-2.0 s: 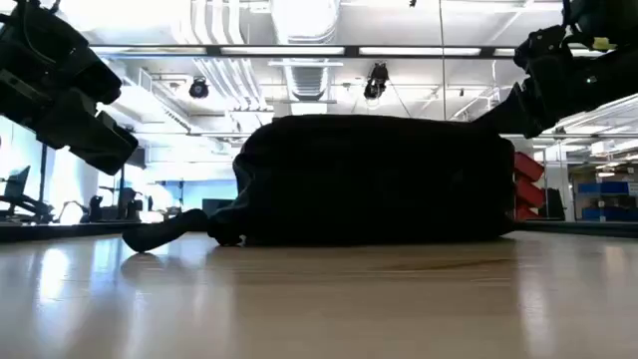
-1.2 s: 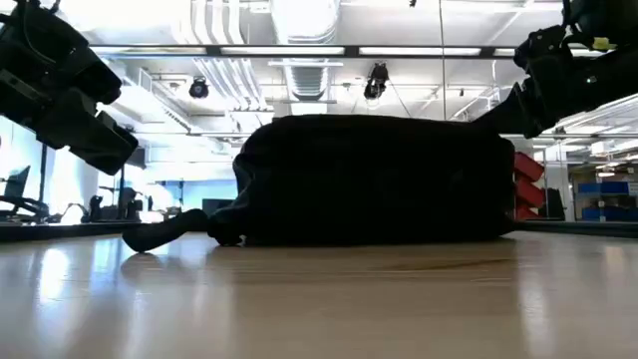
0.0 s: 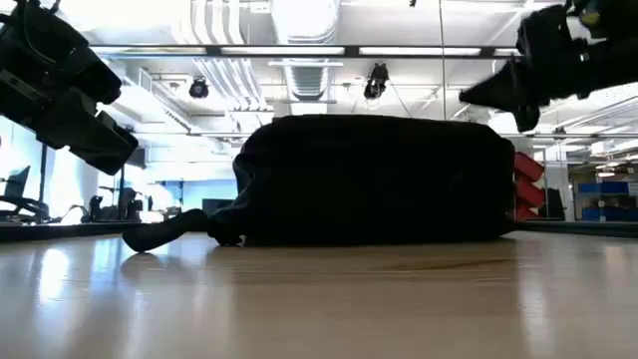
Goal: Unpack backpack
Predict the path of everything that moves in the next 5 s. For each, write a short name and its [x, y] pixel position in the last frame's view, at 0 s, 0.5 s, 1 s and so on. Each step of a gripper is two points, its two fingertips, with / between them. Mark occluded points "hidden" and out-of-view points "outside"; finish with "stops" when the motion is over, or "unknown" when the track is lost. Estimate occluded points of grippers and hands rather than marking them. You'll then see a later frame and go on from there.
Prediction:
black backpack: [371, 181] [370, 181] [368, 182] [367, 182] [358, 169] [350, 156] [341, 143] [327, 160] [287, 191] [267, 185] [272, 195]
left gripper: [136, 146]/[116, 173] [136, 146]/[116, 173] [136, 146]/[116, 173] [136, 146]/[116, 173] [145, 138]/[119, 169] [154, 130]/[122, 165] [162, 123]/[126, 162] [184, 36]/[153, 114] [205, 40]/[155, 120] [296, 94]/[211, 130] [280, 175]/[240, 171]
right gripper: [460, 97]/[522, 131] [472, 128]/[510, 147] [483, 160]/[498, 163] [495, 191]/[485, 179] [477, 149]/[467, 138] [458, 107]/[449, 96] [439, 65]/[431, 55] [445, 102]/[437, 92] [381, 197]/[374, 187] [379, 185]/[374, 176] [426, 154]/[409, 146]

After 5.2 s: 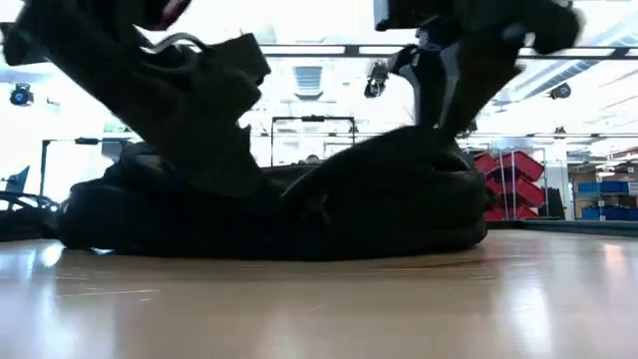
black backpack: [274, 199] [279, 194] [469, 199] [469, 197] [449, 197] [441, 187] [434, 178] [428, 168] stops
left gripper: [273, 207]/[251, 187] [237, 184]/[229, 179] [278, 71]/[211, 58] [316, 42]/[239, 69] [285, 147]/[279, 146] [317, 127]/[302, 131] [348, 107]/[325, 116] [377, 87]/[351, 97] [392, 70]/[379, 74] [397, 81]/[387, 83] [406, 81]/[398, 84]
right gripper: [445, 142]/[423, 134] [449, 199]/[433, 182] [412, 102]/[397, 47] [569, 86]/[507, 26] [528, 130]/[497, 45] [483, 115]/[458, 57] [437, 101]/[418, 68] [399, 86]/[386, 75] [397, 76]/[385, 66] [416, 99]/[403, 89] [429, 112]/[417, 99]

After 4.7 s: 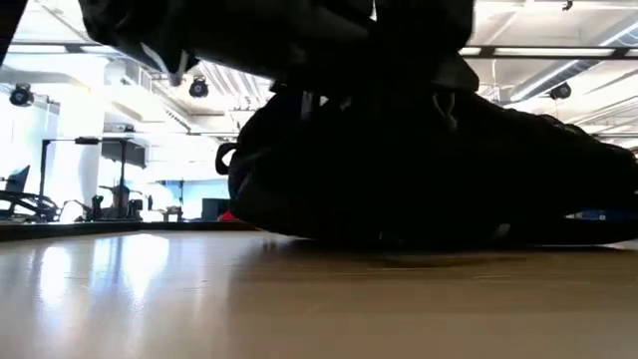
black backpack: [427, 165] [429, 165] [430, 176] [432, 175] [441, 169] [442, 173] [438, 182] [442, 191] [452, 185] [467, 165] [479, 149]
left gripper: [399, 85]/[391, 87] [402, 81]/[395, 84] [370, 86]/[364, 88] [352, 71]/[346, 73] [273, 89]/[267, 92] [237, 103]/[232, 107] [266, 88]/[261, 94] [261, 89]/[256, 94] [263, 102]/[257, 106] [285, 108]/[278, 114] [298, 122]/[290, 129]
right gripper: [424, 108]/[411, 98] [437, 104]/[431, 89] [469, 53]/[495, 36] [450, 78]/[442, 71] [525, 120]/[512, 106] [548, 104]/[537, 93] [439, 50]/[433, 45] [387, 101]/[375, 90] [425, 111]/[411, 98] [482, 63]/[472, 53] [528, 24]/[520, 17]

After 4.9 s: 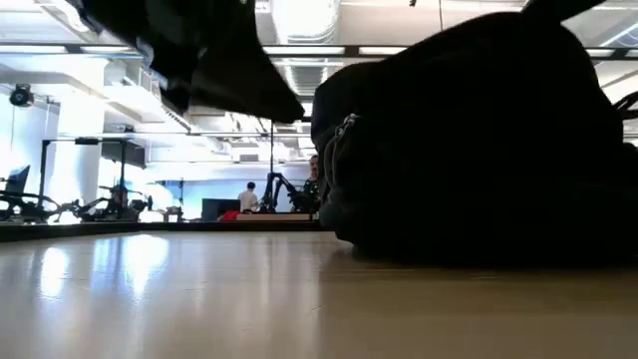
black backpack: [478, 150] [482, 144] [486, 139] [483, 133] [455, 125] [444, 125] [464, 130] [477, 133] [482, 135] [488, 135] [487, 139]
left gripper: [303, 114]/[294, 121] [280, 154]/[272, 161] [257, 195]/[251, 201] [242, 205]/[236, 211] [256, 94]/[251, 100] [273, 35]/[268, 41] [293, 51]/[287, 58] [297, 61]/[292, 68] [301, 47]/[295, 54] [310, 22]/[304, 27] [311, 17]/[307, 19]

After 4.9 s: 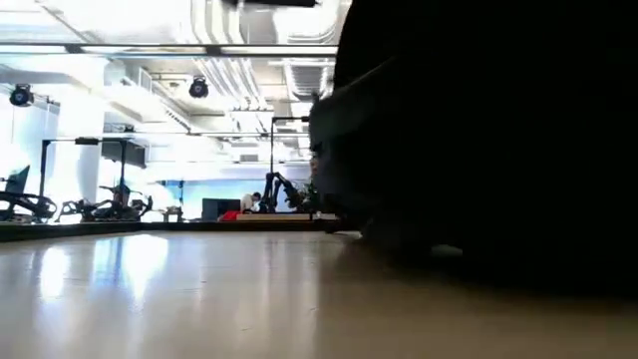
black backpack: [493, 135] [459, 156] [424, 177] [400, 193] [406, 190] [427, 179] [435, 179] [439, 180] [439, 182] [439, 204] [439, 199]
left gripper: [317, 1]/[311, 5] [289, 80]/[293, 74] [261, 160]/[274, 144] [221, 194]/[240, 178] [232, 137]/[241, 134] [340, 74]/[334, 78] [426, 53]/[420, 60] [459, 48]/[453, 57] [480, 70]/[475, 77] [460, 92]/[455, 97] [463, 189]/[467, 179]
right gripper: outside outside outside [458, 126]/[444, 119] [459, 120]/[445, 112] [451, 52]/[440, 46] [435, 22]/[428, 17] [424, 30]/[412, 23] [449, 58]/[431, 48] [528, 175]/[516, 168] [494, 182]/[482, 174]

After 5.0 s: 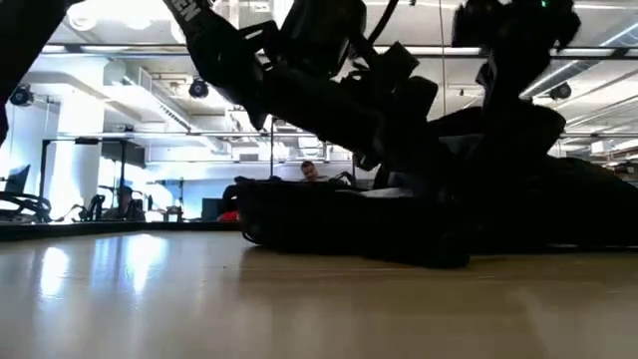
black backpack: [439, 199] [430, 199] [422, 199] [418, 199] [417, 199] [417, 198] [417, 195] [417, 192] [421, 197] [433, 202] [444, 196]
charger with wrapped white cable: hidden hidden hidden hidden hidden hidden [267, 94] [241, 112] [224, 121] [214, 119] [210, 110]
left gripper: [463, 189]/[467, 179] [393, 183]/[398, 175] [323, 177]/[329, 170] [288, 191]/[299, 184] [282, 196]/[297, 190] [275, 135]/[286, 127] [255, 90]/[264, 80] [228, 108]/[238, 97] [212, 116]/[222, 105] [201, 114]/[213, 101] [197, 105]/[210, 91]
right gripper: [494, 182]/[482, 174] [497, 184]/[485, 176] [499, 186]/[487, 179] [502, 186]/[490, 178] [502, 184]/[490, 176] [501, 159]/[489, 151] [493, 116]/[482, 108] [482, 86]/[473, 78] [501, 109]/[490, 101] [526, 141]/[514, 133] [496, 99]/[502, 90]

